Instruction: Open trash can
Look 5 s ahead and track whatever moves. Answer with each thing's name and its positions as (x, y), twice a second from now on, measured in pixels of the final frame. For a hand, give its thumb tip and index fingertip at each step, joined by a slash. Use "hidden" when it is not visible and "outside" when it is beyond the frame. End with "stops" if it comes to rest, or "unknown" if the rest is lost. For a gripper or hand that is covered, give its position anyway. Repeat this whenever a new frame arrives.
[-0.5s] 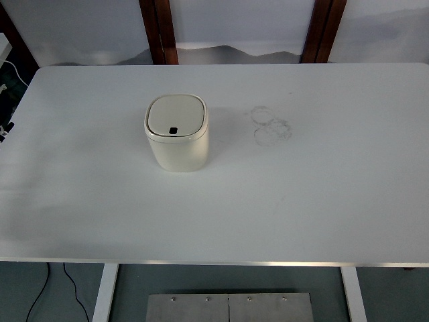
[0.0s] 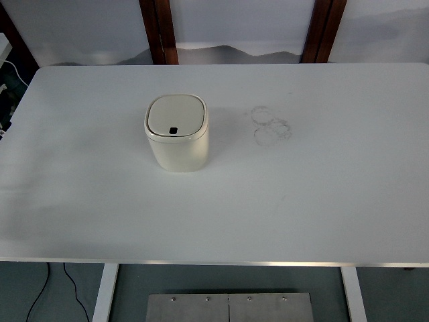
black and white robot hand: outside outside outside outside outside outside outside (98, 99)/(118, 50) (124, 121)/(155, 74) (139, 142)/(175, 98) (150, 152)/(189, 109)

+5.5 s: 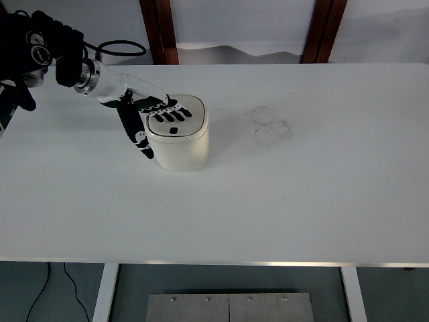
small cream trash can with hinged lid: (177, 133) (178, 133) (178, 133) (178, 132) (179, 124) (179, 119) stops
black and white robot hand: (152, 158)/(191, 116) (156, 162)/(194, 121) (156, 163)/(194, 122) (159, 139)/(194, 95) (149, 93)/(172, 48) (140, 62)/(156, 17) outside outside outside outside outside

